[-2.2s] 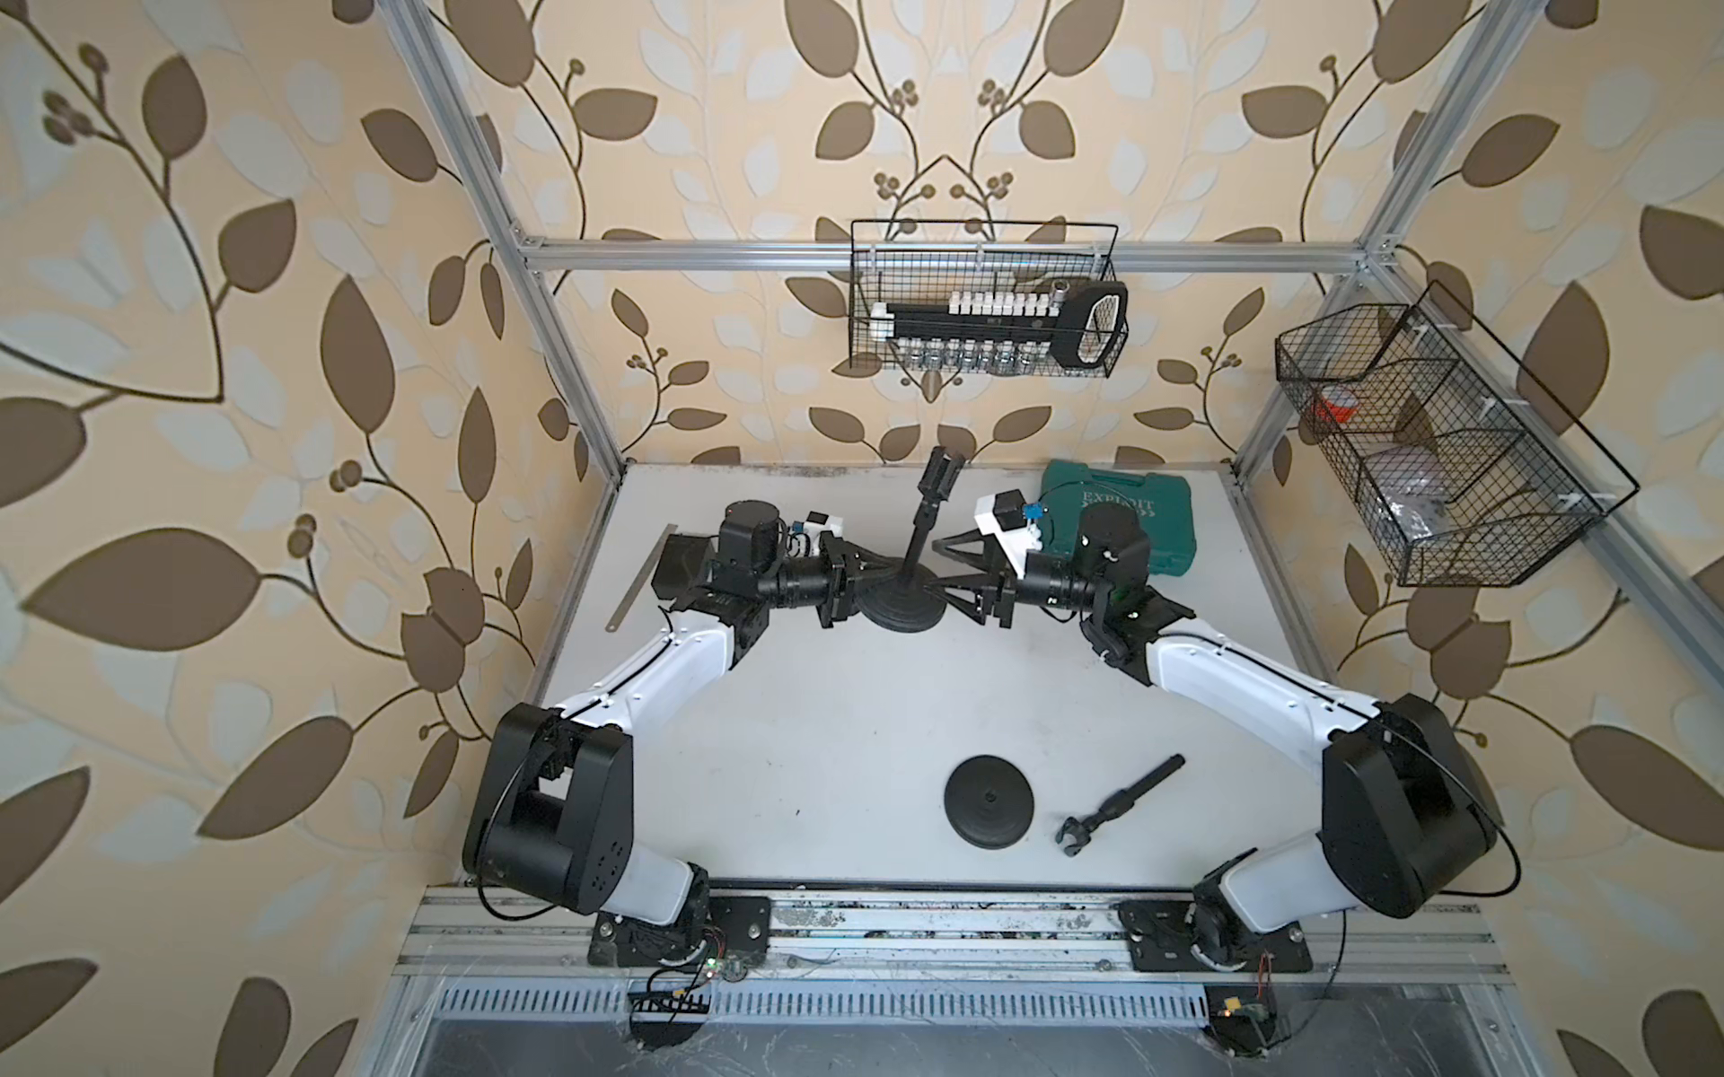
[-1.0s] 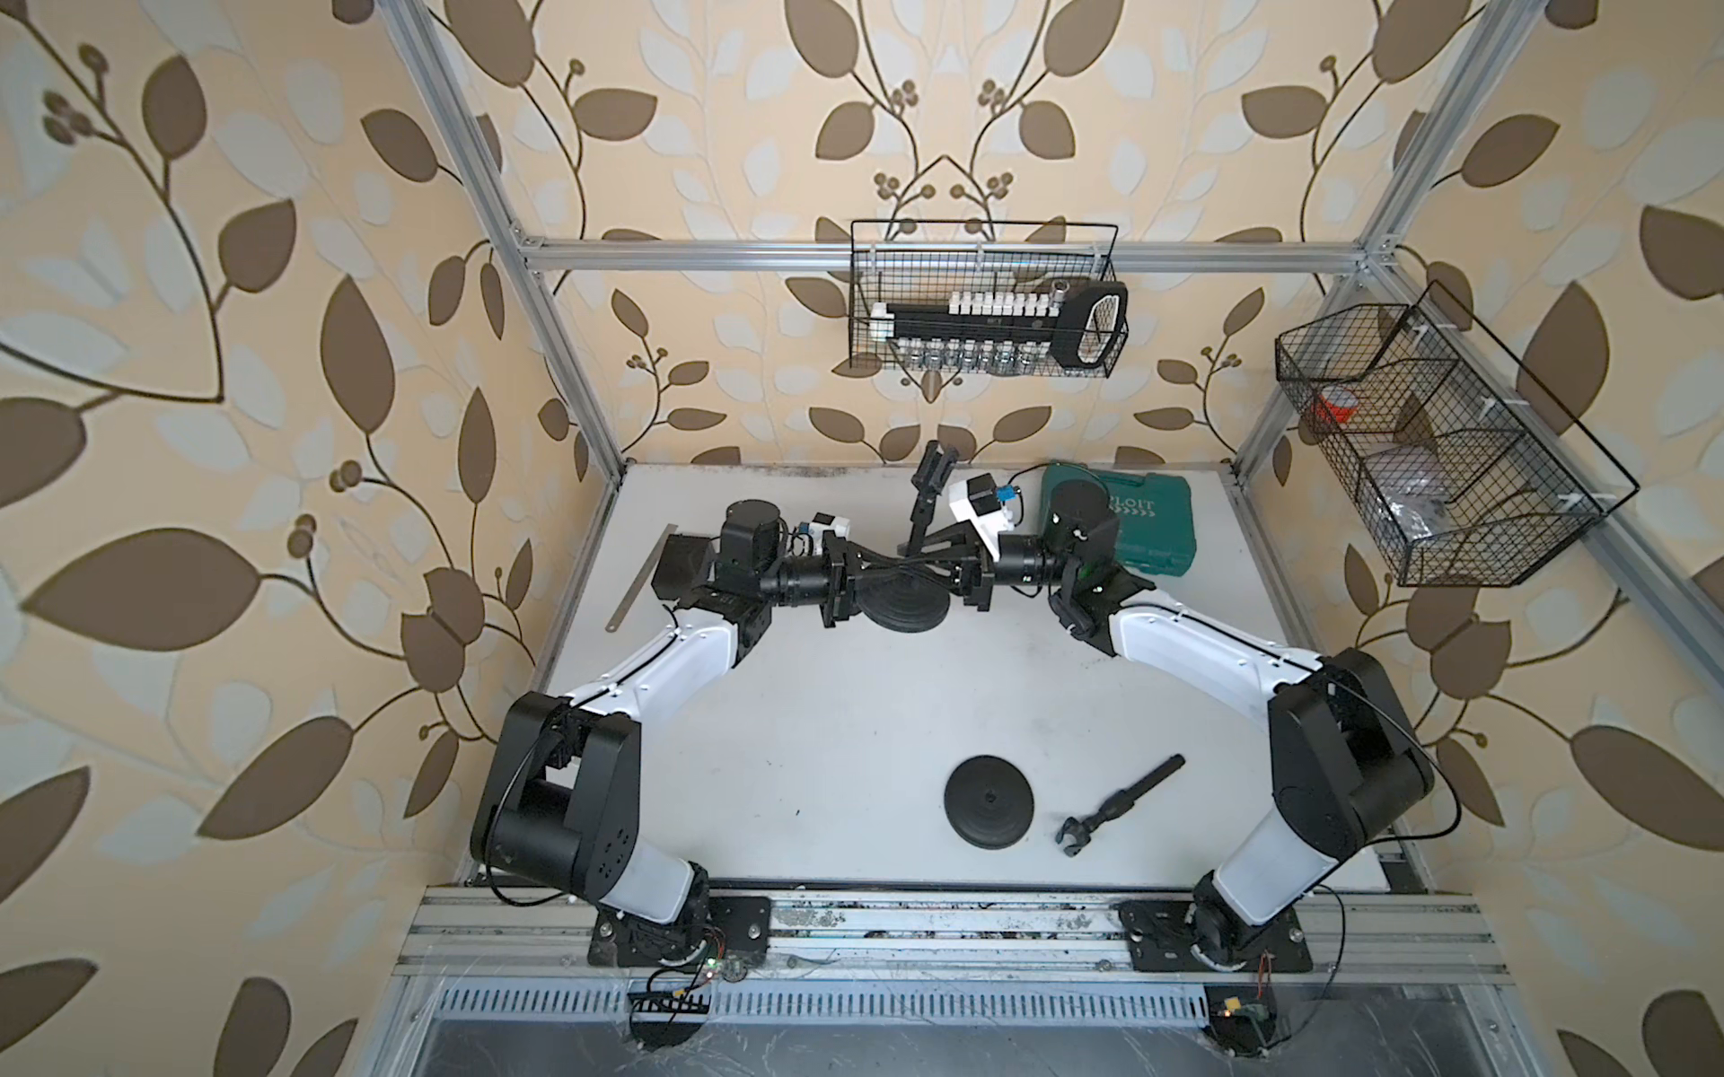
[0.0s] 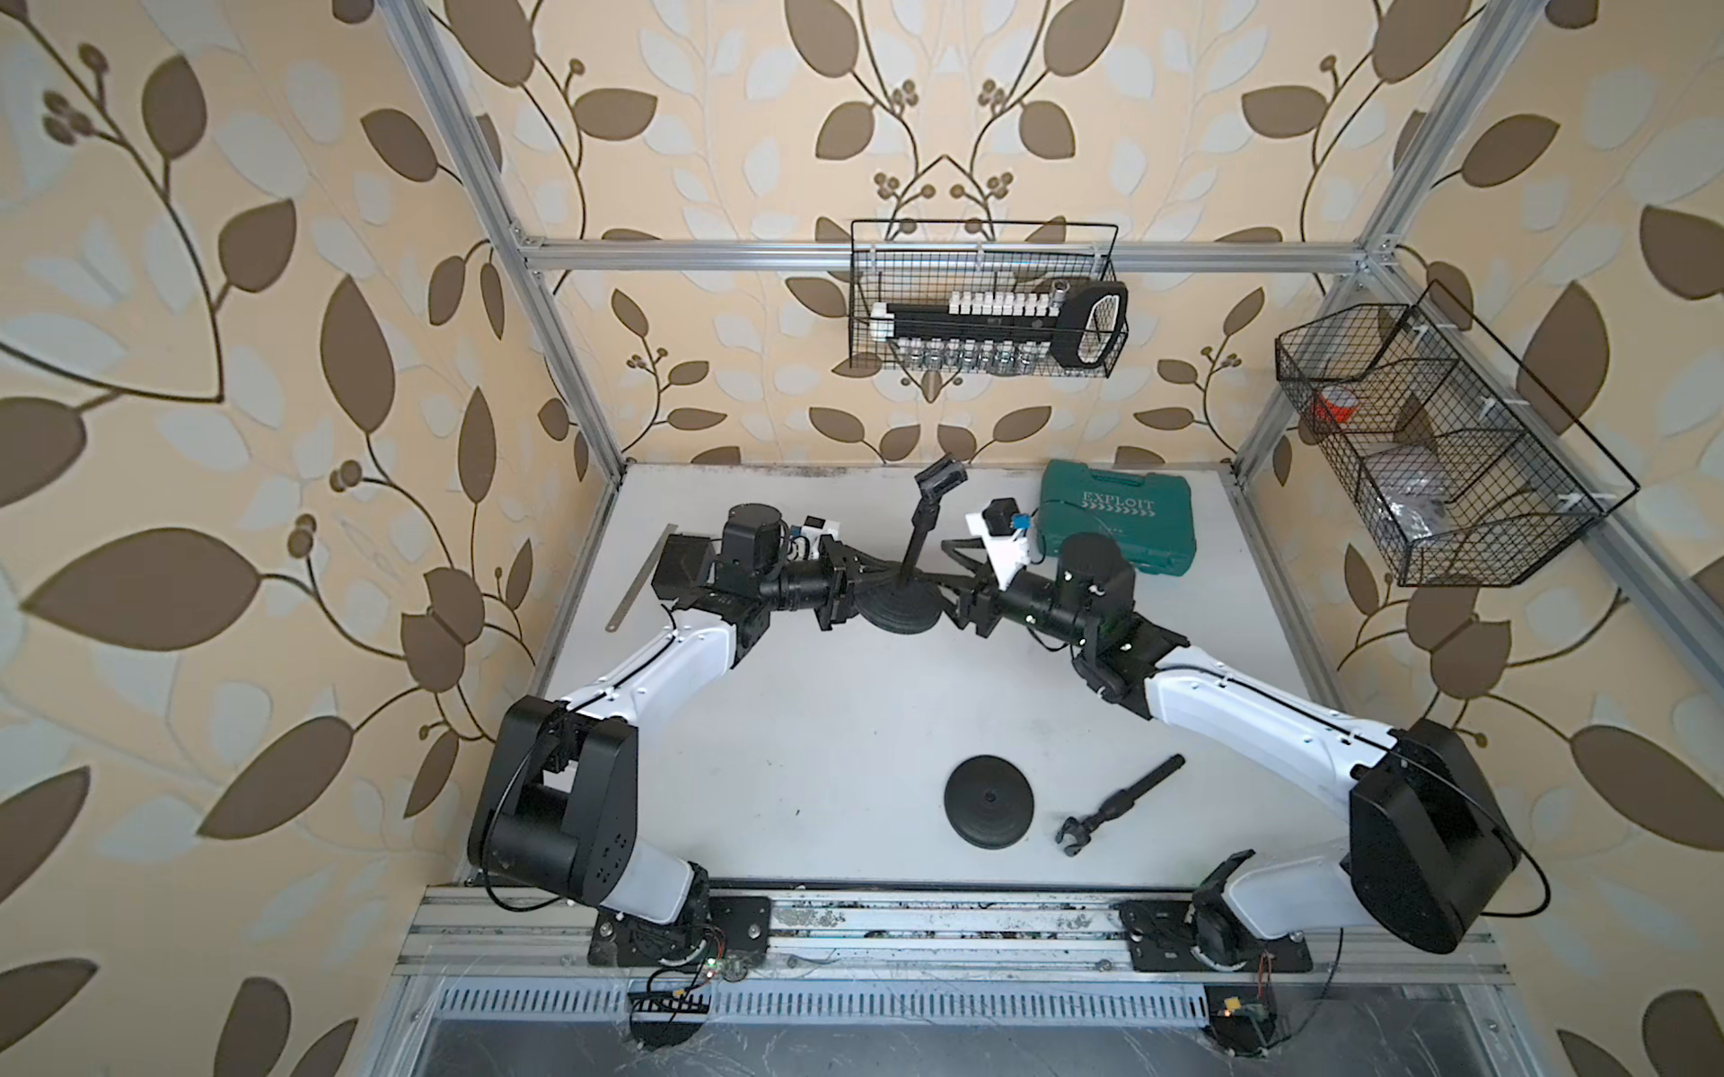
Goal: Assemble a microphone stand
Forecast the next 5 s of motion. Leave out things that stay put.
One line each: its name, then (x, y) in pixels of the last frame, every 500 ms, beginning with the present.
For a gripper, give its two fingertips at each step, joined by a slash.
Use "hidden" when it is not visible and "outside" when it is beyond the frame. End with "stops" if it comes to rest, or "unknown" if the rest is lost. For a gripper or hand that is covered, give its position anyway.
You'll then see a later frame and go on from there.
robot's right gripper: (917, 576)/(942, 547) (926, 574)/(929, 543) (902, 570)/(902, 555) (898, 562)/(903, 554) (892, 589)/(923, 551) (933, 582)/(940, 544) (903, 576)/(904, 557) (895, 565)/(901, 558) (876, 595)/(910, 562) (926, 576)/(934, 544) (905, 580)/(904, 554)

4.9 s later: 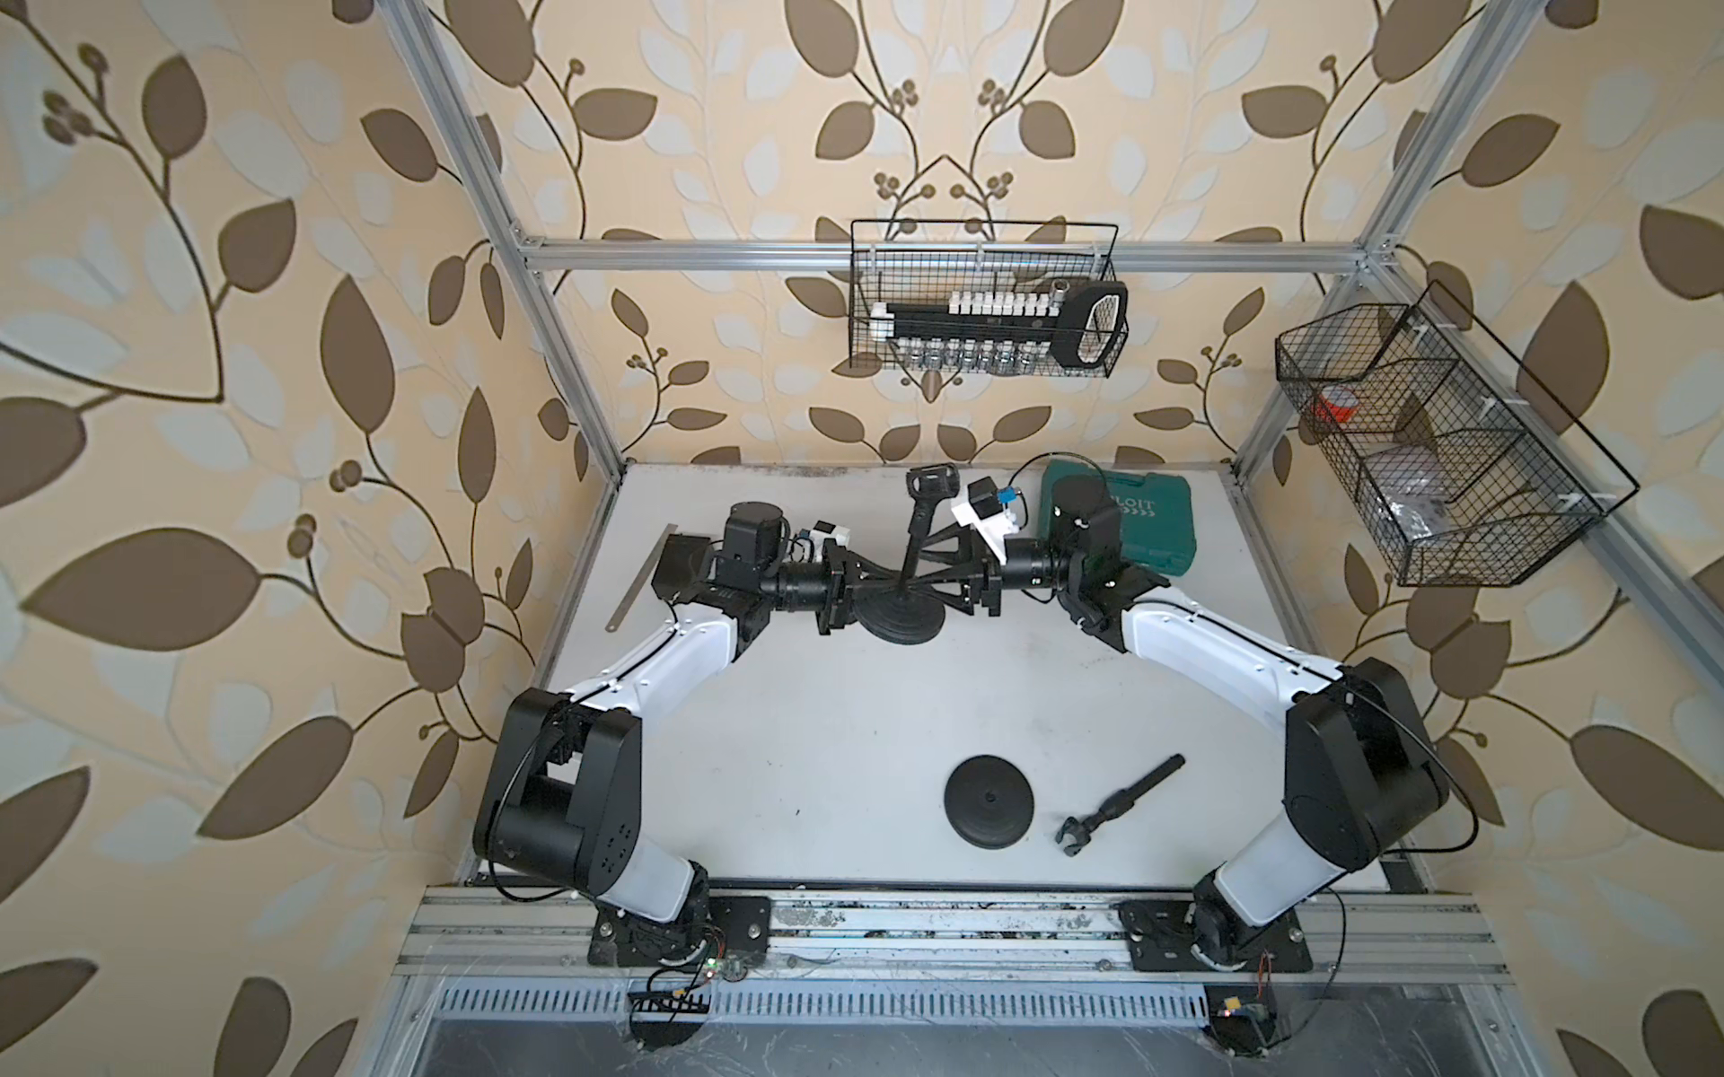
black round stand base: (902, 609) (900, 606) (897, 599) (885, 583) (846, 559) (770, 570) (772, 585) (779, 600) (779, 617) stops
black pole with small clip: (921, 522) (919, 520) (923, 522) (934, 515) (922, 512) (813, 504) (805, 523) (800, 544) (765, 571) stops
robot's left gripper: (903, 593)/(906, 581) (902, 591)/(905, 579) (899, 582)/(902, 571) (881, 568)/(886, 558) (840, 541)/(850, 534) (755, 557)/(761, 546) (771, 585)/(775, 575) (765, 605)/(779, 580) (737, 635)/(759, 604) (771, 673)/(801, 649) (900, 708)/(934, 709)
robot's right gripper: (908, 583)/(908, 551) (900, 566)/(901, 558) (901, 559)/(909, 554) (945, 592)/(987, 559) (986, 614)/(1029, 595) (986, 621)/(1027, 603) (990, 623)/(1031, 605) (990, 625)/(1031, 607) (1006, 632)/(1053, 620) (1056, 662)/(1107, 661) (1117, 708)/(1176, 730)

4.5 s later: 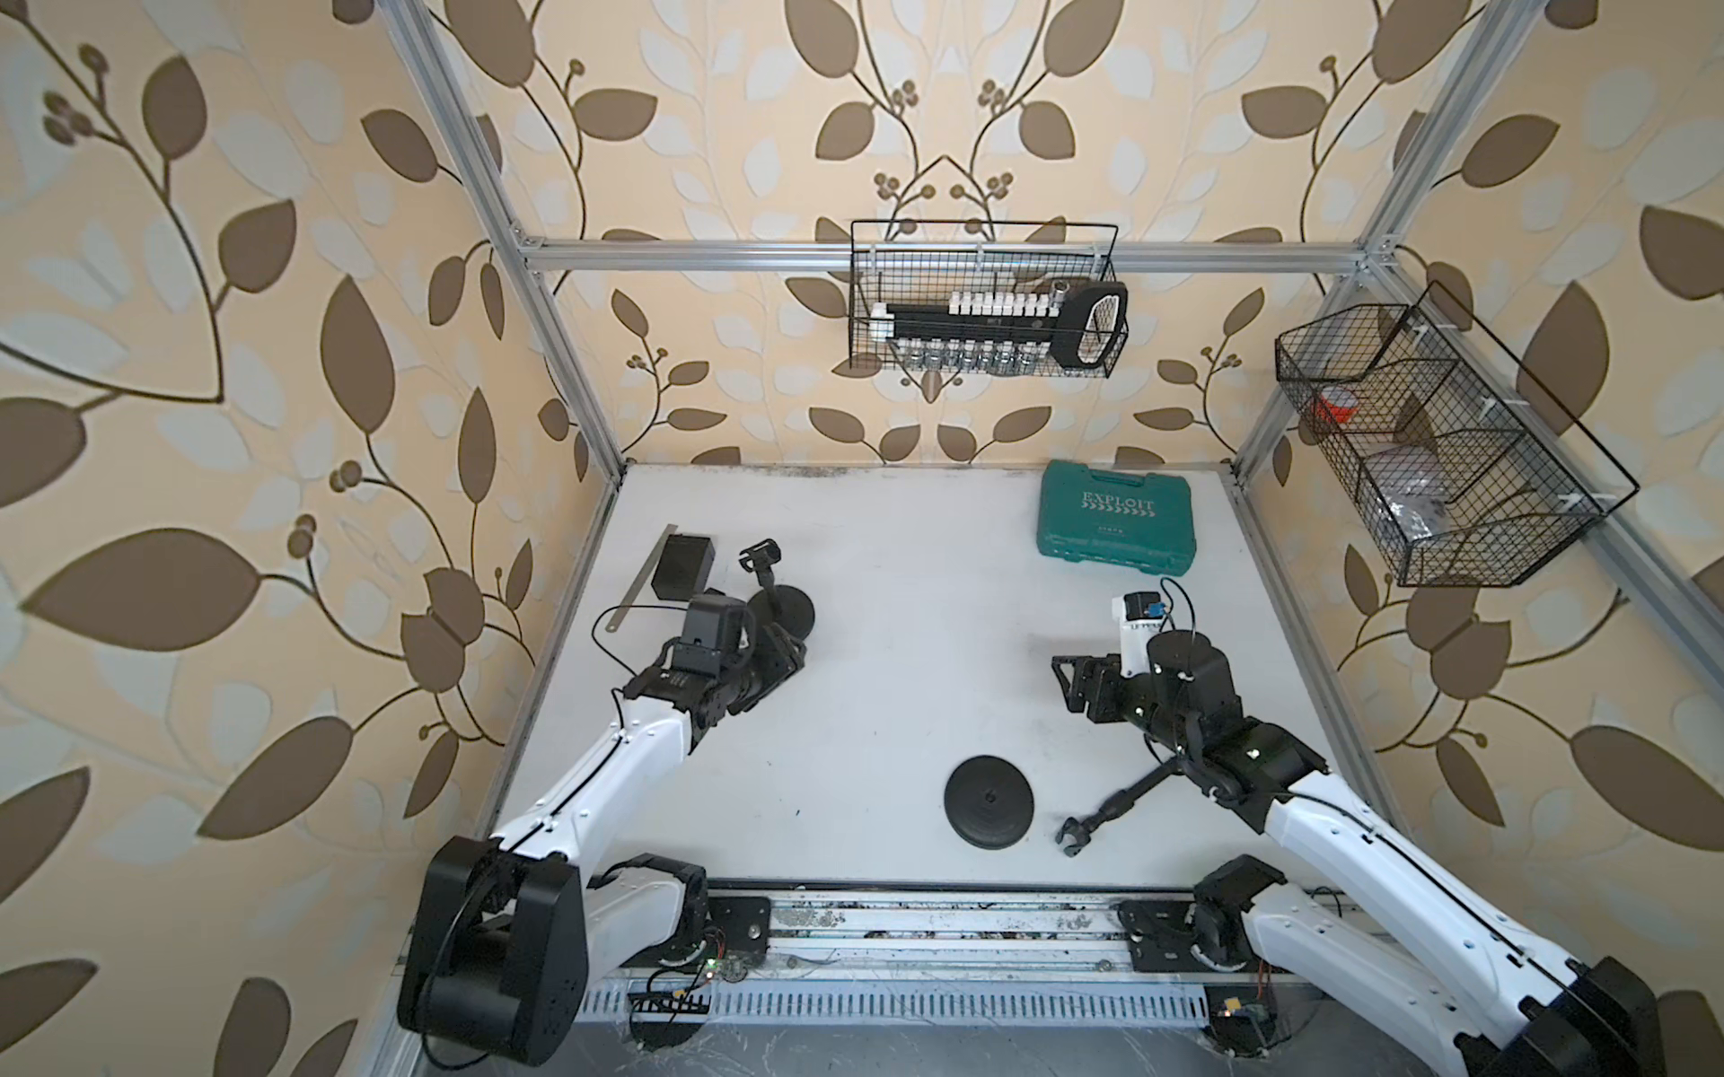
black round stand base: (989, 800) (989, 800) (989, 800) (989, 800) (989, 800) (989, 800) (989, 800) (965, 762) (919, 697) stops
black pole with ring clip: (1118, 805) (1118, 805) (1118, 805) (1118, 805) (1127, 762) (1146, 723) (1150, 708) (1135, 700) (1087, 675) (1034, 616) (985, 558)
robot's left gripper: (771, 673)/(801, 649) (900, 708)/(934, 709) (906, 723)/(939, 731) (904, 725)/(938, 733) (930, 743)/(967, 764) (961, 763)/(994, 798) (955, 757)/(987, 792) (924, 718)/(960, 739) (882, 676)/(925, 687) (930, 614)/(970, 613) (894, 552)/(935, 552)
robot's right gripper: (1056, 662)/(1107, 661) (1117, 708)/(1176, 730) (1137, 755)/(1179, 787) (1133, 780)/(1163, 803) (1137, 755)/(1145, 761) (1157, 681)/(1166, 684) (1156, 668)/(1165, 672) (1148, 665)/(1157, 669) (1087, 632)/(1095, 633) (1032, 548)/(1038, 538) (970, 594)/(969, 588)

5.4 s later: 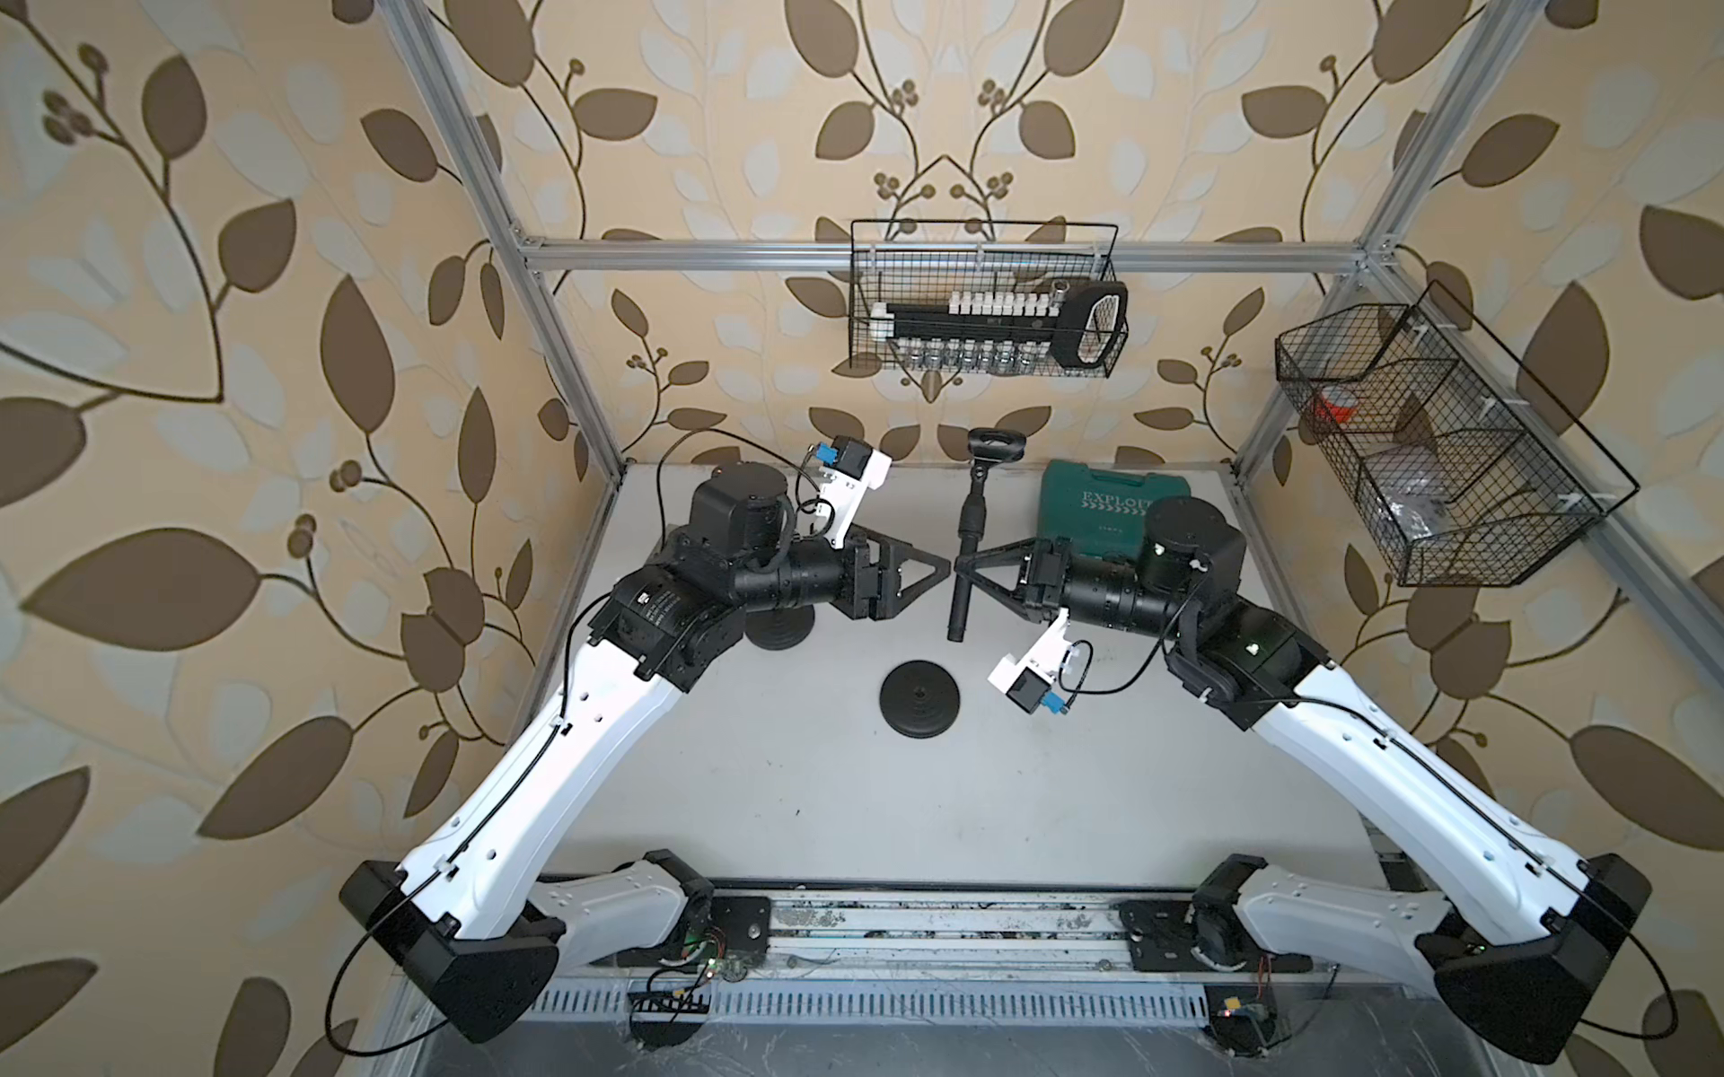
black pole with ring clip: (975, 525) (962, 521) (961, 515) (956, 487) (933, 468) (936, 476) (962, 493) (973, 506) (983, 517) (994, 536) (989, 596)
robot's left gripper: (912, 553)/(947, 568) (929, 582)/(956, 595) (947, 594)/(956, 597) (950, 577)/(957, 577) (925, 531)/(934, 532) (919, 539)/(928, 543) (939, 565)/(947, 570) (952, 571)/(959, 577) (962, 579)/(969, 586) (929, 597)/(962, 613) (865, 685)/(909, 686)
robot's right gripper: (960, 568)/(958, 565) (943, 566)/(940, 562) (942, 557)/(939, 554) (947, 556)/(937, 544) (974, 547)/(982, 499) (984, 558)/(1019, 527) (989, 515)/(1017, 502) (979, 507)/(996, 502) (979, 499)/(985, 498) (985, 522)/(993, 520) (976, 589)/(985, 581)

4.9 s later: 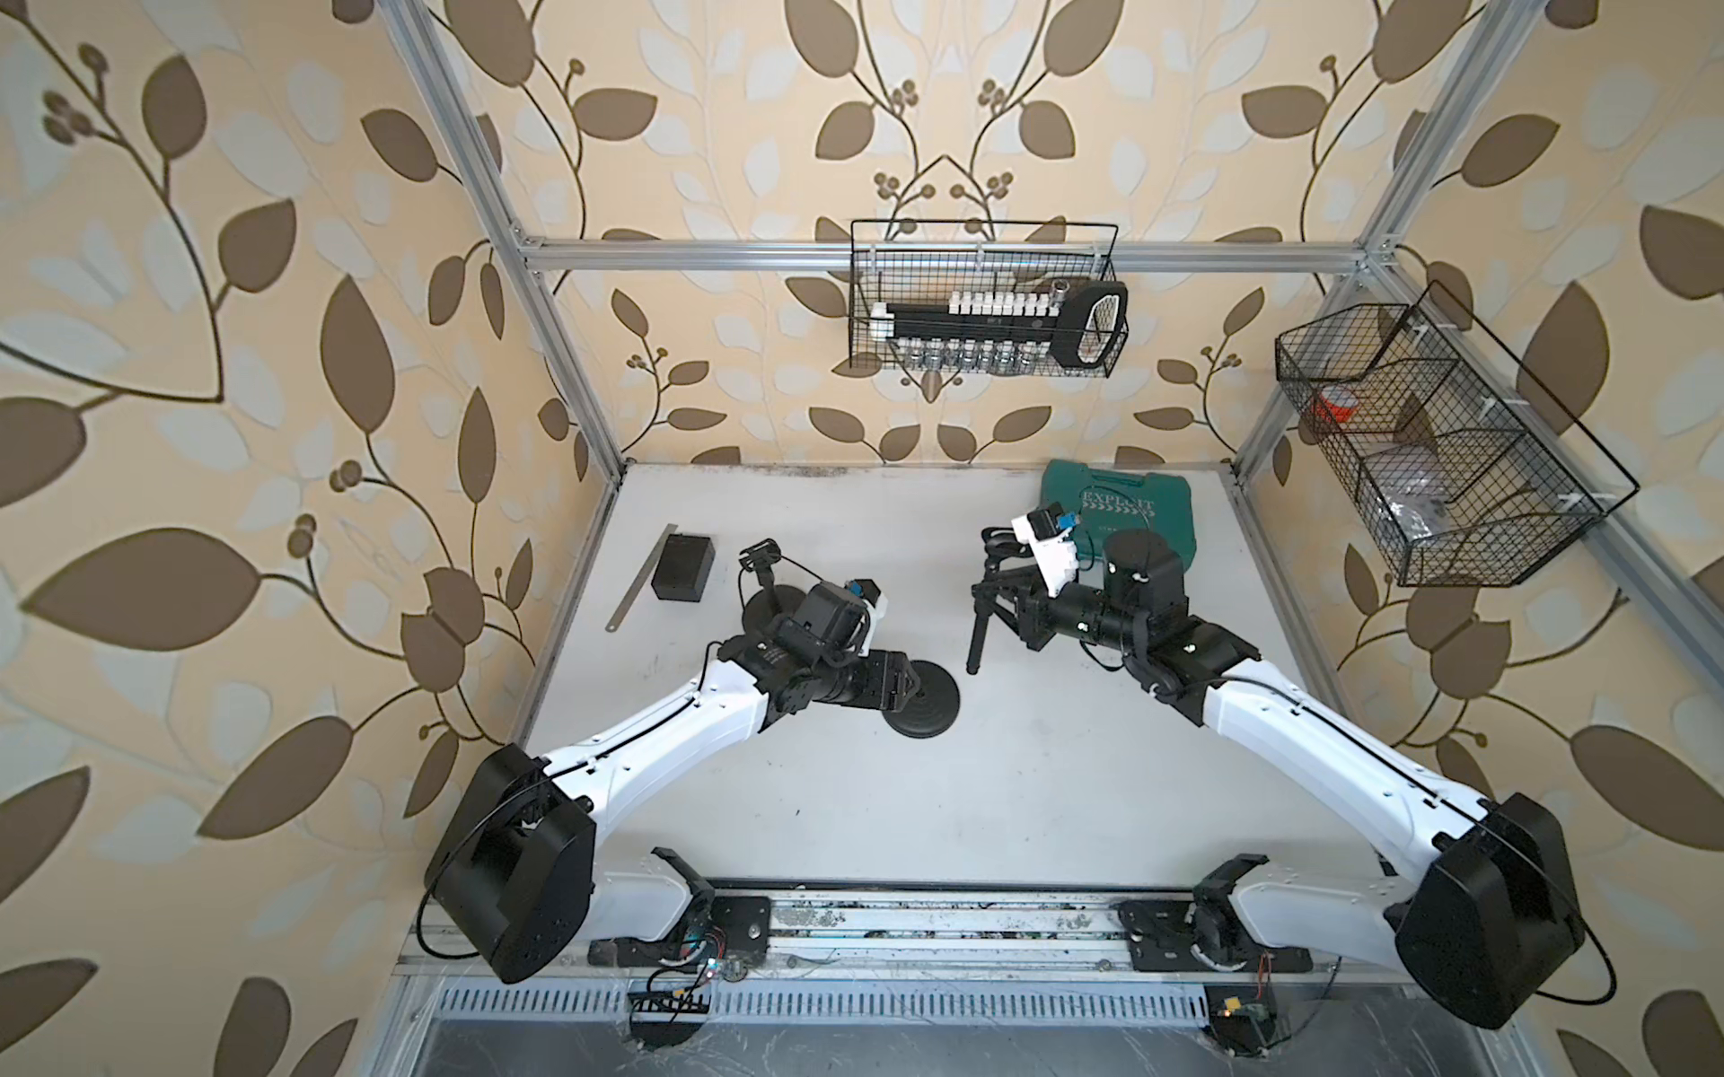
black pole with ring clip: (989, 592) (991, 611) (989, 617) (975, 635) (949, 640) stops
robot's left gripper: (871, 681)/(914, 684) (862, 708)/(908, 708) (880, 707)/(923, 707) (881, 703)/(922, 708) (844, 723)/(887, 732) (848, 712)/(890, 722) (865, 707)/(906, 722) (899, 693)/(931, 713) (916, 673)/(941, 694) (918, 663)/(939, 681) (917, 659)/(941, 680)
robot's right gripper: (976, 587)/(985, 580) (977, 607)/(987, 599) (976, 615)/(985, 607) (969, 634)/(978, 624) (931, 647)/(939, 636) (926, 641)/(934, 629) (928, 648)/(937, 636) stops

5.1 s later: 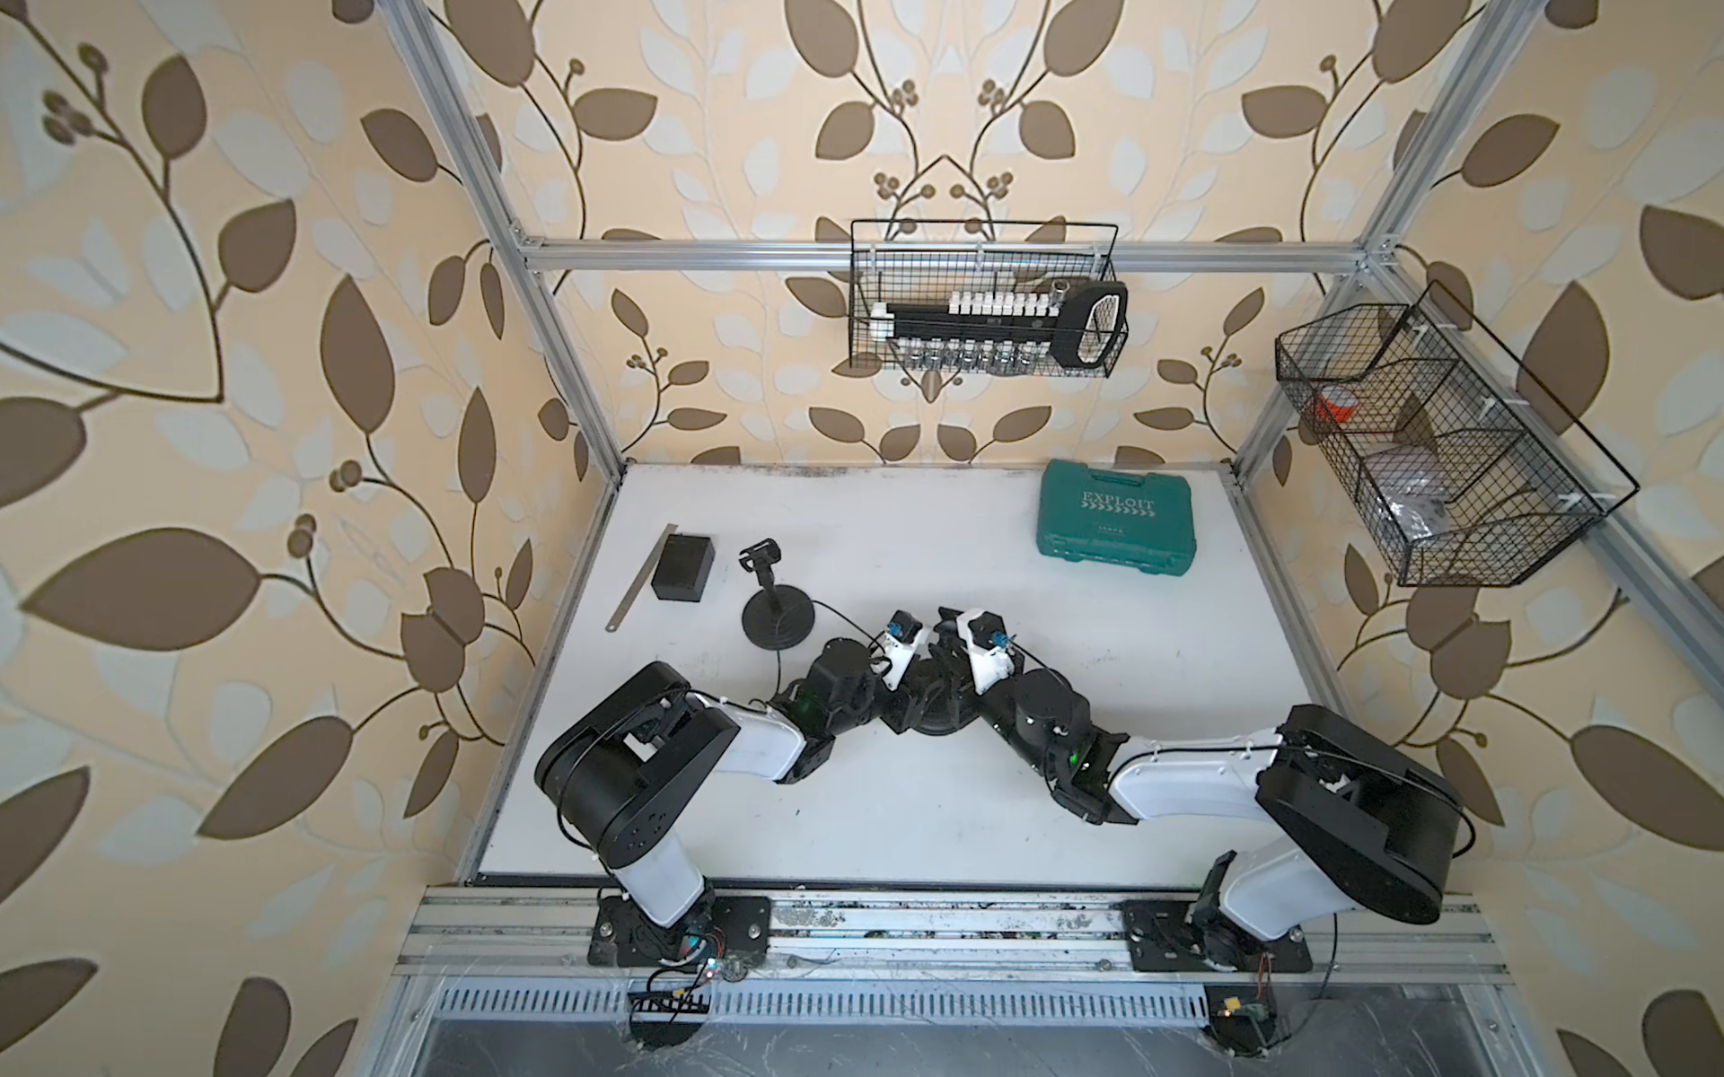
robot's left gripper: (916, 659)/(941, 679) (926, 664)/(943, 679) (934, 666)/(945, 677) (937, 667)/(945, 674) (938, 661)/(949, 673) (942, 664)/(950, 673) (948, 664)/(956, 674) (937, 654)/(956, 674) (945, 649)/(962, 669) stops
robot's right gripper: (933, 647)/(945, 639) (936, 644)/(948, 637) (935, 644)/(947, 636) (934, 642)/(946, 634) (937, 639)/(948, 631) (938, 641)/(949, 632) (948, 640)/(958, 631) (957, 644)/(966, 634) (950, 652)/(964, 636) (949, 657)/(965, 636) (979, 667)/(999, 643)

